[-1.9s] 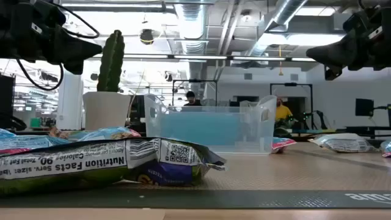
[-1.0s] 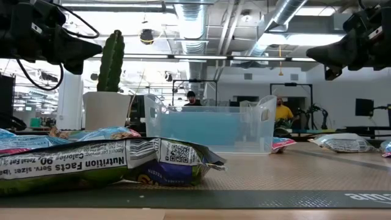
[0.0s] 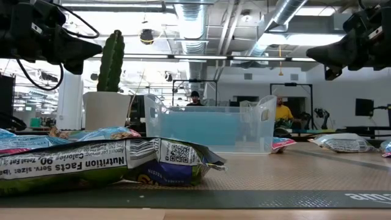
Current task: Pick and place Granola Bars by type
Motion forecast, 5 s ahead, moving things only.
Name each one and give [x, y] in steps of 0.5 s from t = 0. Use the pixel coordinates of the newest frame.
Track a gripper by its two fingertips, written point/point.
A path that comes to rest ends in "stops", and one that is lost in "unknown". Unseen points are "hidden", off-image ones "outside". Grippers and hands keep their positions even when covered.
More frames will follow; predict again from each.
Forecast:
blue and orange granola bar: [76, 136] [76, 136] [76, 136] [76, 136] [76, 136] [76, 136] [76, 136] [75, 135] [87, 131] [111, 122] [156, 70]
robot's left gripper: [100, 50]/[100, 50] [103, 56]/[103, 56] [103, 71]/[103, 71] [110, 83]/[110, 83] [104, 109]/[107, 110] [90, 125]/[94, 127] [81, 131]/[84, 133] [71, 137]/[75, 139] [73, 141]/[76, 142] [113, 122]/[115, 122] [157, 70]/[159, 70]

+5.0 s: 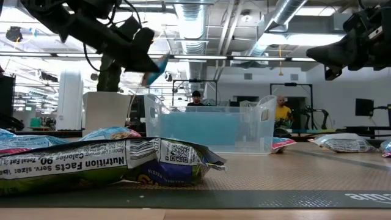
blue and orange granola bar: [156, 70] [180, 62] [187, 85] [193, 104] hidden hidden hidden hidden hidden hidden hidden
robot's left gripper: [157, 70]/[159, 70] [183, 61]/[185, 61] [197, 88]/[198, 89] [187, 103]/[189, 106] [180, 96]/[182, 101] [149, 86]/[150, 88] [110, 102]/[109, 102] [102, 103]/[95, 102] [54, 102]/[33, 98] outside outside

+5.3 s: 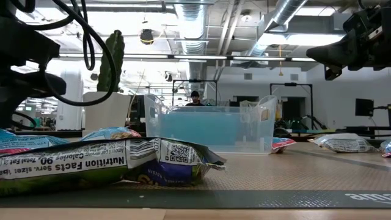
blue and orange granola bar: [1, 135] [1, 134] [63, 91] [119, 56] [173, 26] [181, 49] [193, 75] [196, 94] [192, 105] hidden hidden
robot's left gripper: outside outside [44, 113]/[35, 111] [146, 35]/[146, 31] [172, 29]/[173, 28] [179, 49]/[181, 49] [194, 71]/[195, 72] [193, 97]/[194, 98] [192, 95]/[193, 97] [190, 95]/[193, 98] [193, 71]/[194, 72]

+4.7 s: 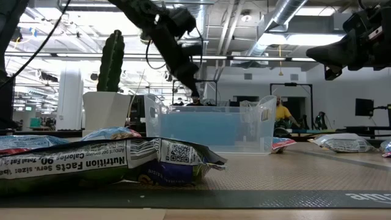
robot's left gripper: [193, 88]/[195, 91] [179, 70]/[179, 69] [99, 94]/[89, 88] [17, 97]/outside outside outside outside outside [17, 100]/outside outside outside

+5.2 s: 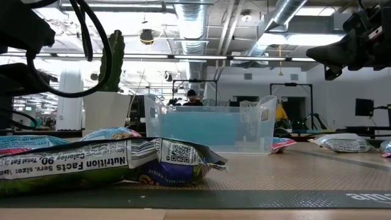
white and purple granola bar: hidden hidden hidden hidden [167, 52] [168, 58] [176, 67] [192, 90] hidden hidden hidden
green and purple granola bar: [101, 165] [101, 165] [101, 165] [104, 165] [108, 166] stops
robot's left gripper: outside outside outside [64, 77]/[60, 74] [160, 46]/[161, 45] [170, 52]/[171, 52] [183, 60]/[183, 60] [195, 92]/[196, 92] [193, 96]/[193, 97] [191, 95]/[192, 97] [167, 73]/[166, 74]

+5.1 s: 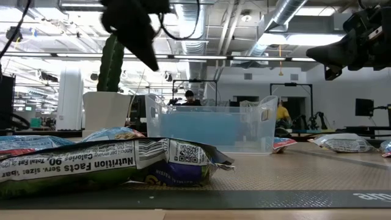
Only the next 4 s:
blue and red granola bar: [67, 144] [67, 144] [67, 144] [67, 144] [67, 144] [65, 145] [57, 136] [106, 102] [154, 68]
robot's left gripper: [158, 70]/[156, 70] [107, 64]/[99, 56] [69, 74]/[54, 60] [72, 122]/[52, 108] [60, 157]/[30, 150] [51, 165]/[29, 160] [44, 151]/[36, 148] [131, 49]/[130, 44] [165, 48]/[165, 45]

